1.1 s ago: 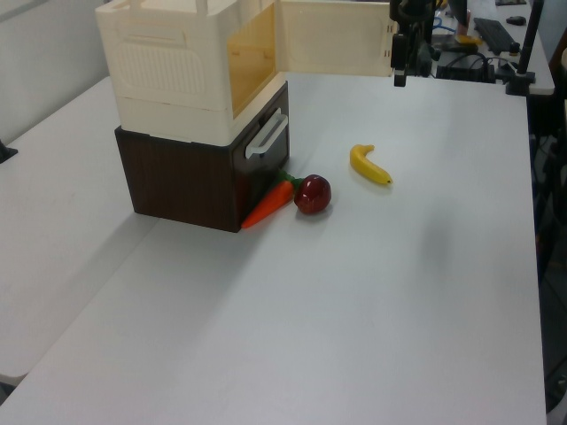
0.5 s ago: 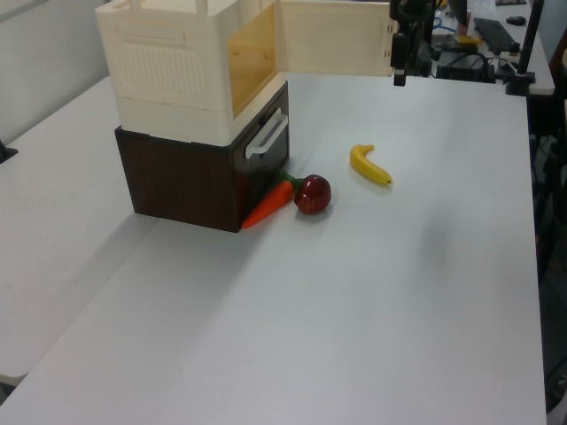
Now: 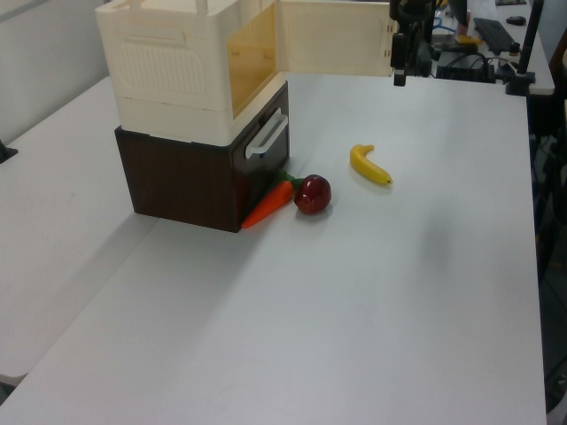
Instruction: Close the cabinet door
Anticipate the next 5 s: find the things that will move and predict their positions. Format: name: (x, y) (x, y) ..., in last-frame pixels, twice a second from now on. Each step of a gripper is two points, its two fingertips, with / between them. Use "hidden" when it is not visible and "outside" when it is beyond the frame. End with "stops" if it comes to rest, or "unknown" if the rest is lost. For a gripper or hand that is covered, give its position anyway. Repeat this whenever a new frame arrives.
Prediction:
cream cabinet door: (338, 38) (338, 38) (338, 38) (338, 38) (338, 38) (338, 38) (338, 38) (338, 38) (327, 49) (272, 58) (257, 58)
gripper: (409, 68)/(399, 86) (408, 74)/(400, 87) (404, 83)/(404, 83) (395, 55)/(395, 55) outside outside (378, 6)/(378, 6) (370, 29)/(370, 30) (348, 50)/(348, 50) (302, 65)/(302, 65) (267, 58)/(267, 58)

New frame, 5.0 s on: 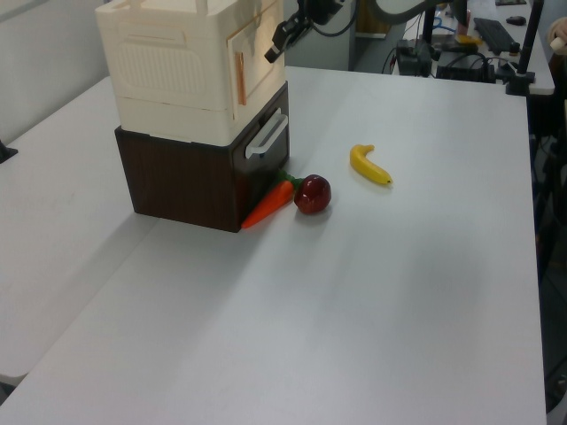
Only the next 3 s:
gripper: (266, 58)/(266, 58) (255, 48)/(255, 48) (251, 42)/(250, 42) (263, 63)/(263, 63) (344, 76)/(344, 76) (396, 76)/(396, 76) (405, 68)/(401, 76)

